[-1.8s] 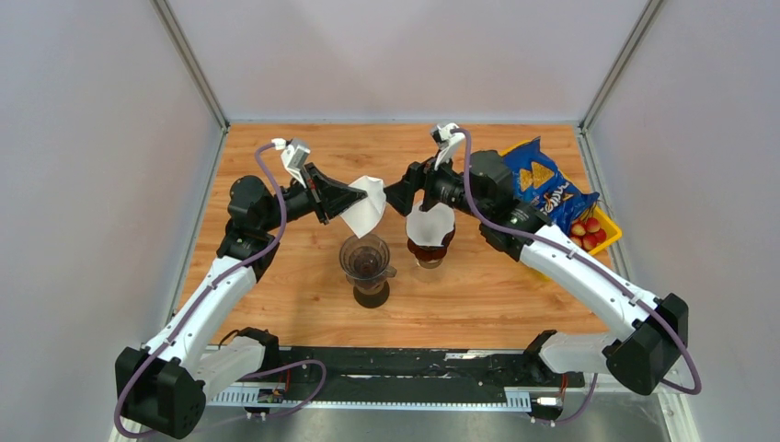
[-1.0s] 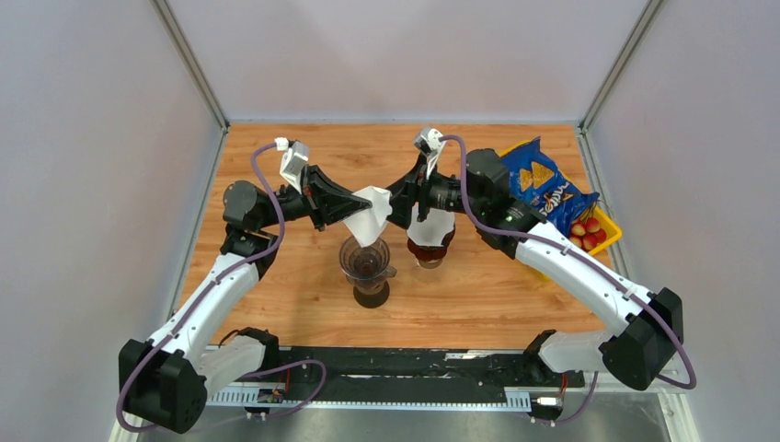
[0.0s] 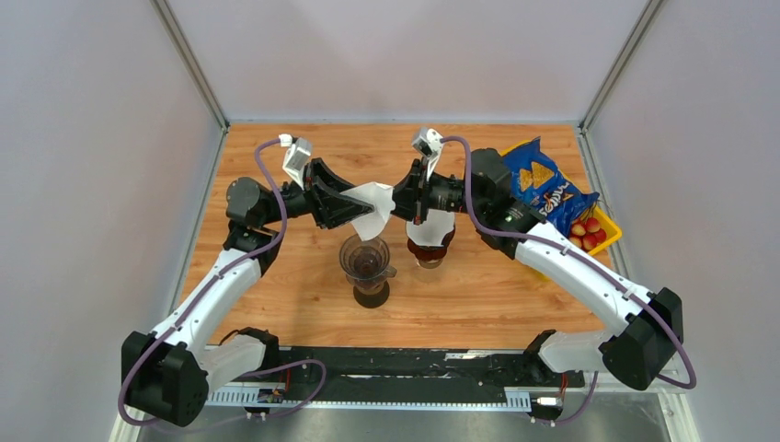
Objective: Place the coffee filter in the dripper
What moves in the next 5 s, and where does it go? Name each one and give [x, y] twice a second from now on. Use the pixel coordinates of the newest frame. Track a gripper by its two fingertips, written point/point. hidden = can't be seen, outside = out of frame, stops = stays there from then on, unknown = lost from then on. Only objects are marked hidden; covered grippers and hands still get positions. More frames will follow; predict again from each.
white paper coffee filter: [370, 209] [386, 182] [394, 169] [392, 172] [390, 175] [389, 176] [389, 178] [389, 180] [388, 183] [382, 193] [377, 201]
robot's left gripper: [372, 194]/[373, 206] [341, 172]/[362, 189] [360, 168]/[387, 185] [366, 166]/[395, 186] [360, 164]/[386, 176] [381, 173]/[388, 178] [376, 171]/[376, 171] [371, 171]/[371, 171] [369, 174]/[369, 174] [366, 181]/[366, 181] [363, 184]/[363, 184]
robot's right gripper: [374, 203]/[374, 203] [391, 178]/[391, 178] [399, 167]/[399, 167] [393, 169]/[393, 169] [390, 172]/[390, 172] [390, 172]/[390, 172] [396, 172]/[396, 172] [403, 174]/[403, 174] [400, 182]/[401, 181] [396, 193]/[397, 193] [399, 194]/[419, 182]

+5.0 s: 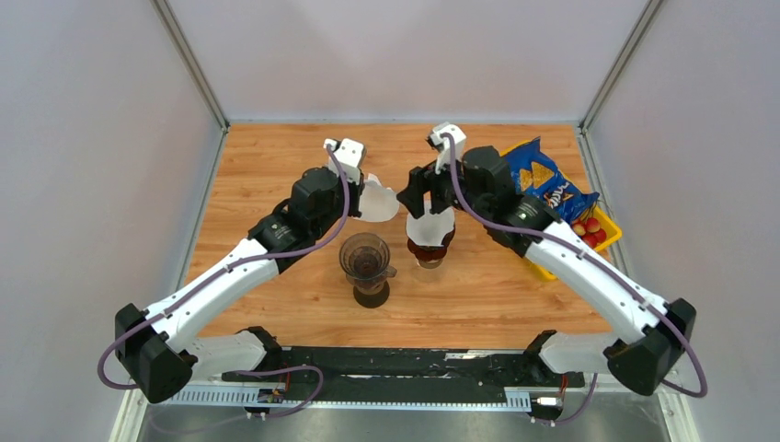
white paper coffee filter: [377, 201] [373, 192] [371, 222] [363, 254] stops
robot's left gripper: [363, 183]/[363, 183] [358, 160]/[358, 160] [360, 209]/[360, 209] [355, 248]/[355, 248] [357, 251]/[357, 251] [341, 243]/[361, 246] [334, 221]/[360, 226] [364, 242]/[369, 244] [364, 252]/[365, 252] [370, 252]/[370, 253] [363, 256]/[373, 261]
robot's right gripper: [399, 194]/[424, 180] [480, 174]/[517, 184] [500, 198]/[534, 213] stops

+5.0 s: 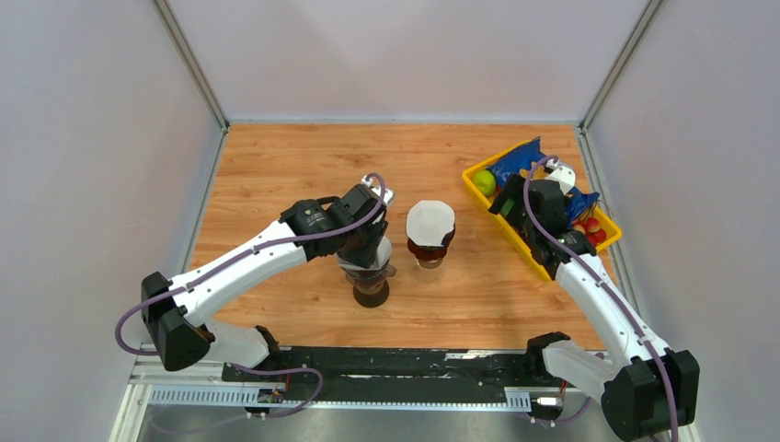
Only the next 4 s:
robot's left gripper: [363, 256]/[374, 261] [361, 257]/[376, 264] [361, 258]/[376, 265] [361, 259]/[375, 265] [363, 253]/[376, 259] [361, 238]/[380, 248] [293, 166]/[336, 164] [239, 190]/[272, 171] [239, 213]/[268, 192]
robot's right gripper: [497, 199]/[530, 213] [497, 199]/[530, 213] [497, 199]/[530, 213] [497, 198]/[530, 213] [497, 198]/[531, 213] [499, 197]/[533, 211] [506, 195]/[540, 210] [512, 194]/[547, 210] [514, 201]/[548, 218]

